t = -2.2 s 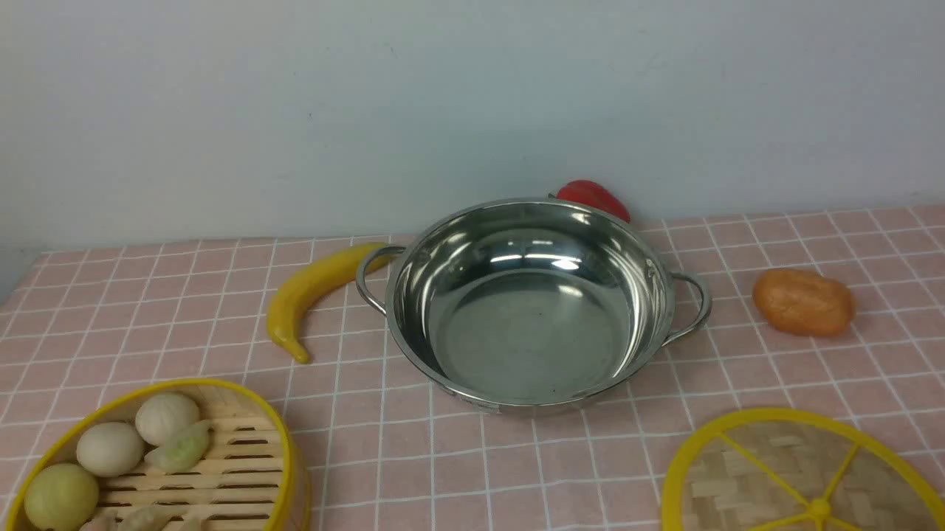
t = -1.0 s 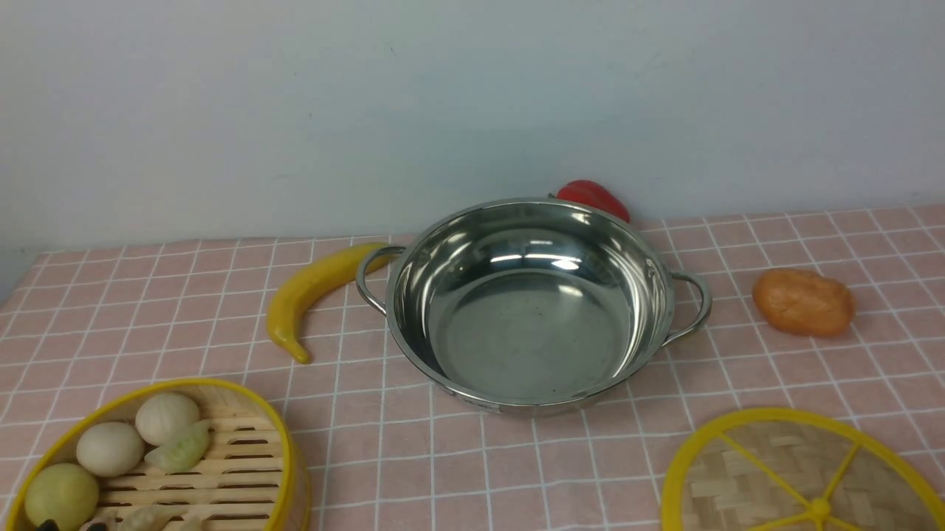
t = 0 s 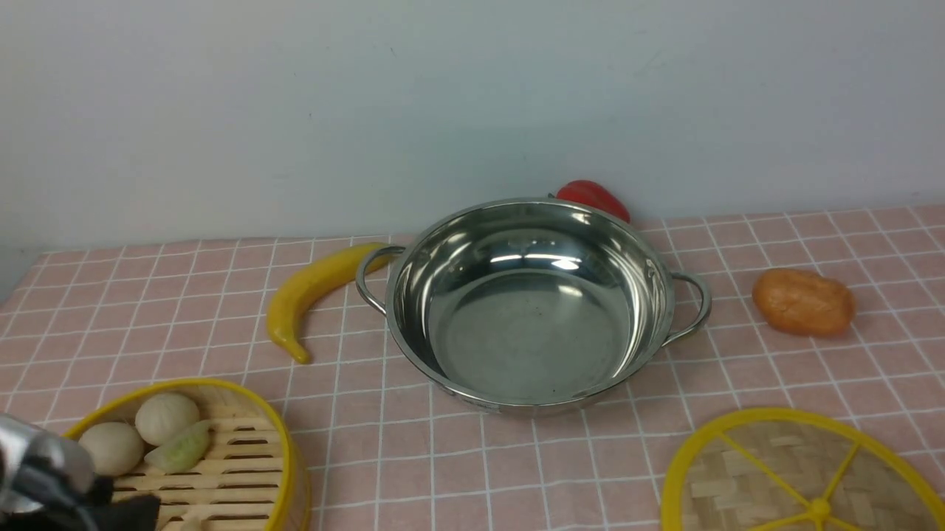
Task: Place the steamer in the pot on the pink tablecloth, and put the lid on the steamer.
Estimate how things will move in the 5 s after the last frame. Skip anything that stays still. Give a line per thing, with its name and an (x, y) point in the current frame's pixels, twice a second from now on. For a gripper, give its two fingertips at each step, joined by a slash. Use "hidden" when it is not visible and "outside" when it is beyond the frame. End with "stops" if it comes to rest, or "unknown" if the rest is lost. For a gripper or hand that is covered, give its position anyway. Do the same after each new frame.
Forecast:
bamboo steamer basket with food: (160, 487) (160, 487) (160, 487) (160, 487) (164, 487) (163, 484) (164, 436) (192, 263) (406, 235) (516, 258) (531, 288)
robot's left gripper: (106, 485)/(147, 502) (216, 480)/(247, 485) (251, 462)/(281, 459) (288, 482)/(318, 484) (280, 474)/(312, 476) (294, 484)/(317, 485) (277, 482)/(283, 483) (298, 290)/(303, 292) (516, 287)/(519, 292) (551, 345)/(553, 350) (566, 368)/(568, 373)

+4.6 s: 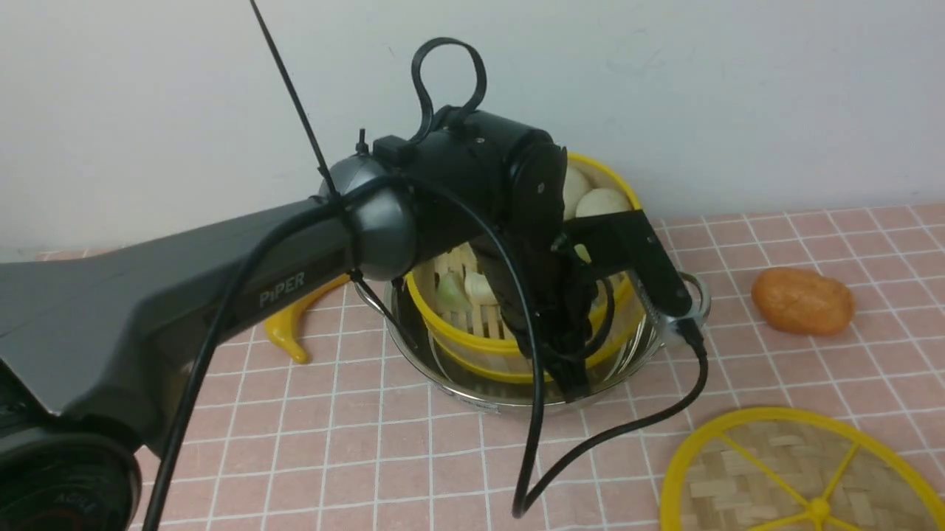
bamboo steamer basket with food: (524, 270) (533, 292) (530, 307) stops
robot's left gripper: (562, 350)/(564, 355) (566, 374)/(568, 379) (552, 368)/(560, 394) (517, 245)/(544, 306) (454, 94)/(454, 94) (471, 69)/(471, 70) (301, 197)/(304, 199) (80, 489)/(87, 490) outside stops

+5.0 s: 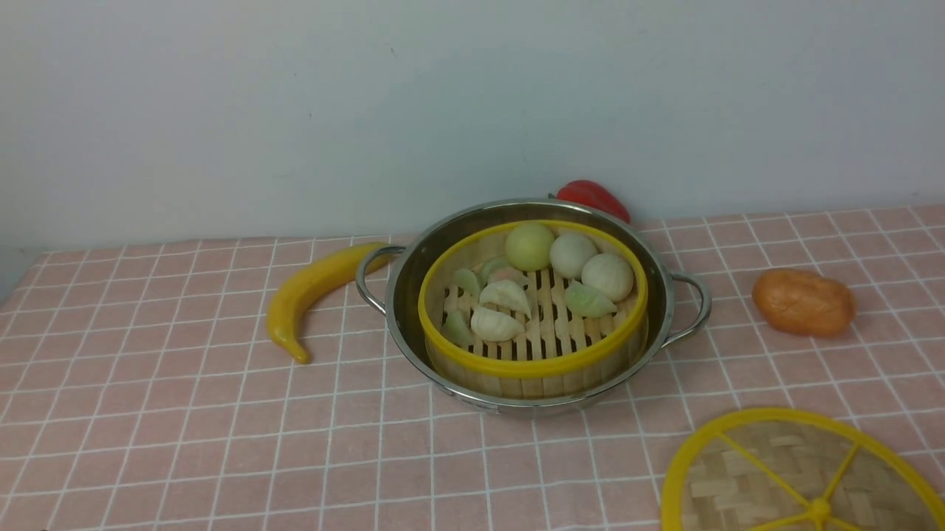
yellow-rimmed woven steamer lid: (815, 519) (815, 519) (815, 519) (815, 519) (817, 520) (825, 525) (833, 504) (842, 445) (673, 251) (521, 212) (543, 222)
robot's right gripper: outside outside outside (853, 452)/(879, 437) (817, 501)/(845, 486) (811, 511)/(838, 497) (826, 514)/(844, 506) (866, 426)/(888, 418) (706, 227)/(722, 216) (534, 192)/(544, 178) (546, 181)/(558, 168)

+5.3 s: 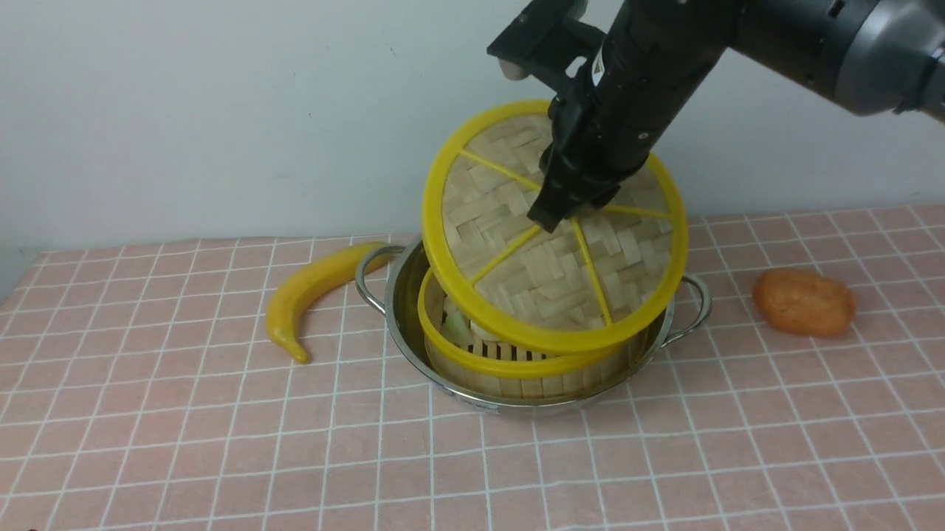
yellow-rimmed woven steamer lid: (555, 227) (546, 252) (541, 256) (536, 258) (531, 257) (525, 248) (524, 246) (523, 263) (524, 262) stops
robot's right gripper: (562, 205)/(574, 191) (550, 237)/(561, 224) (541, 240)/(551, 226) (532, 240)/(542, 226) (522, 225)/(532, 212) (517, 226)/(527, 213) (520, 216)/(530, 202) (516, 236)/(526, 223) (512, 238)/(522, 226) (538, 223)/(549, 211) (518, 230)/(528, 219)

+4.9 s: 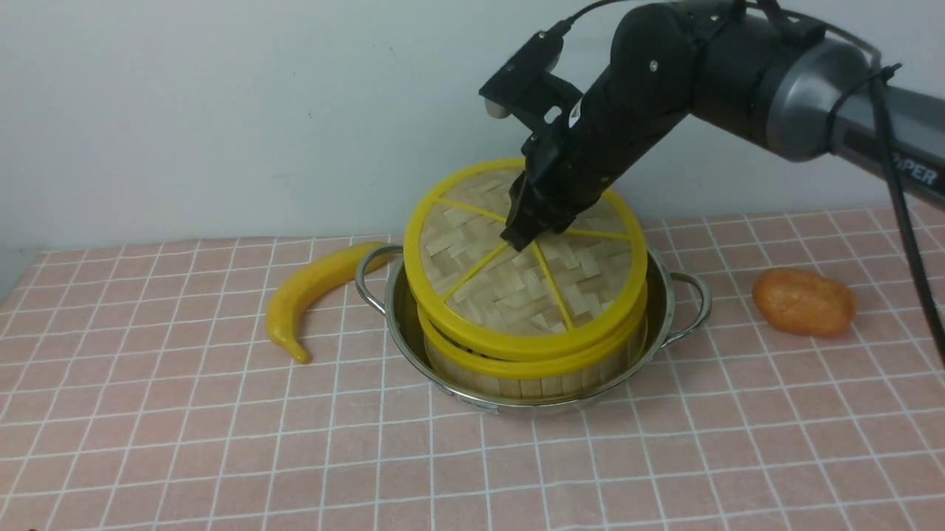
yellow-rimmed woven steamer lid: (526, 258) (523, 236) (527, 240) (529, 270) (530, 280) (531, 289) stops
robot's right gripper: (516, 228)/(527, 217) (519, 226)/(529, 214) (527, 221)/(537, 210) (517, 230)/(527, 219) (519, 243)/(529, 232) (516, 252)/(526, 240) (510, 246)/(530, 223) (531, 87)/(531, 87) (488, 64)/(490, 63) (630, 273)/(635, 270) outside

